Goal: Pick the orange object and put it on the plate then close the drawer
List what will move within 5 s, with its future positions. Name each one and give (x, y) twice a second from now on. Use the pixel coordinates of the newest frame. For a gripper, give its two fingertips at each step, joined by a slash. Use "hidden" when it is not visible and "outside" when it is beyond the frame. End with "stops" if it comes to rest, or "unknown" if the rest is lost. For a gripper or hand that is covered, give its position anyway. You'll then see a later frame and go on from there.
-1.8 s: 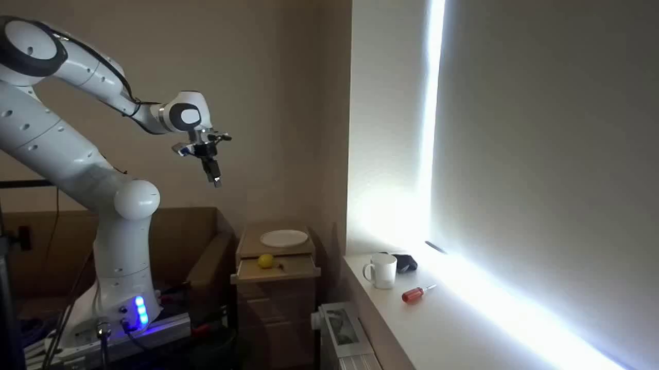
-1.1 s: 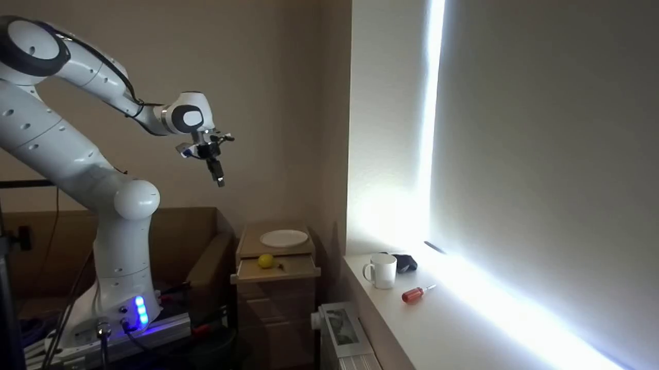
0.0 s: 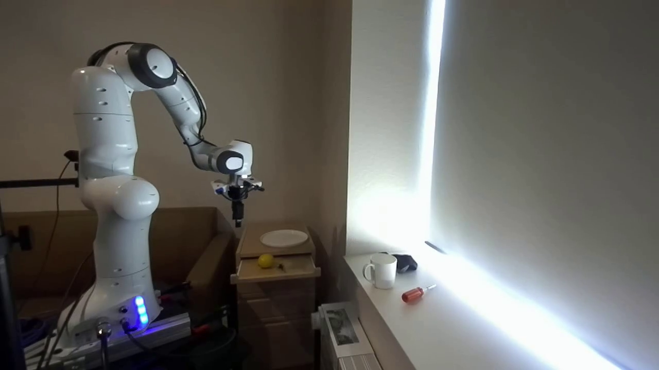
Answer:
yellow-orange round fruit: (266, 261) (266, 261) (266, 261) (266, 261) (266, 261) (266, 261) (266, 261) (266, 255) (262, 242) (252, 218) (247, 206)
gripper: (239, 226)/(236, 220) (240, 226)/(237, 219) (251, 239)/(252, 230) (259, 253)/(262, 243) (261, 257)/(265, 247) (262, 263)/(267, 254) (267, 269)/(271, 260) (269, 268)/(273, 260) (264, 249)/(267, 242) (251, 212)/(252, 206) (250, 212)/(252, 206)

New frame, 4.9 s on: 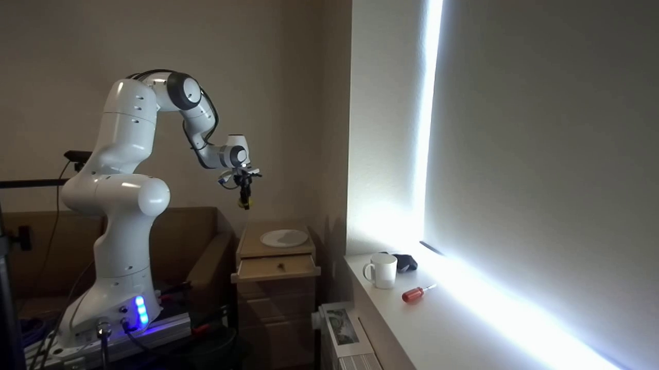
yellow-orange round fruit: (244, 203) (254, 211) (262, 218) (268, 223) (275, 229) (280, 234) stops
gripper: (249, 209)/(250, 204) (253, 220)/(257, 214) (258, 224)/(264, 218) (269, 233)/(278, 227) (275, 239)/(286, 235) (275, 237)/(289, 234) (275, 236)/(290, 233) (280, 220)/(295, 215) (286, 215)/(301, 210) stops

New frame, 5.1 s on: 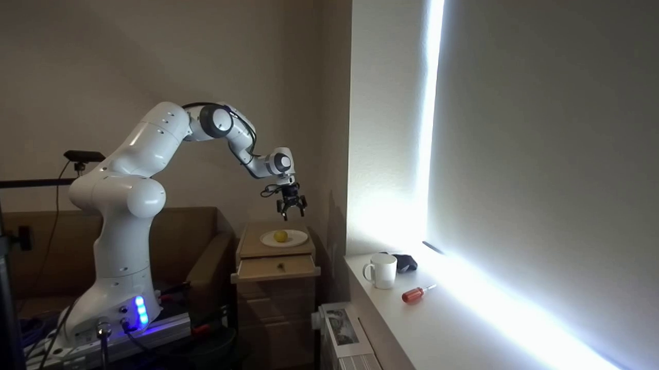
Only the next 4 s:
wooden drawer: (276, 267) (276, 267) (276, 267) (276, 267) (276, 266) (276, 262) (275, 257) stops
gripper: (288, 220)/(303, 216) (288, 239)/(305, 239) (284, 279)/(299, 276) (283, 290)/(300, 284) (281, 284)/(300, 279) (281, 284)/(300, 280) (267, 276)/(283, 270) (269, 272)/(286, 267) (281, 274)/(298, 269)

